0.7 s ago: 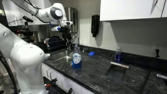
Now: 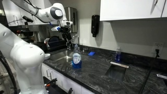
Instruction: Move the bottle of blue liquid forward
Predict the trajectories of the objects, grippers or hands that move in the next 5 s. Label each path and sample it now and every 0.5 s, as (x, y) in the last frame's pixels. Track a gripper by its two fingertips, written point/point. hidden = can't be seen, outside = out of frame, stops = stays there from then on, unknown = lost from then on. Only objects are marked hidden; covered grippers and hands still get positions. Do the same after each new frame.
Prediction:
blue dish soap bottle: (77, 58) (77, 58) (77, 58) (77, 58) (78, 58) (78, 58) (81, 55) (86, 49) (90, 48) (92, 49) (94, 50)
black robot gripper: (72, 47)/(67, 46) (71, 47)/(66, 47) (69, 47)/(65, 47) (73, 49)/(69, 48) (76, 51)/(72, 50) (79, 52)/(75, 51) (81, 50)/(79, 49) (86, 46)/(85, 44) (90, 44)/(89, 43) (92, 45)/(91, 44) (95, 46)/(93, 45)

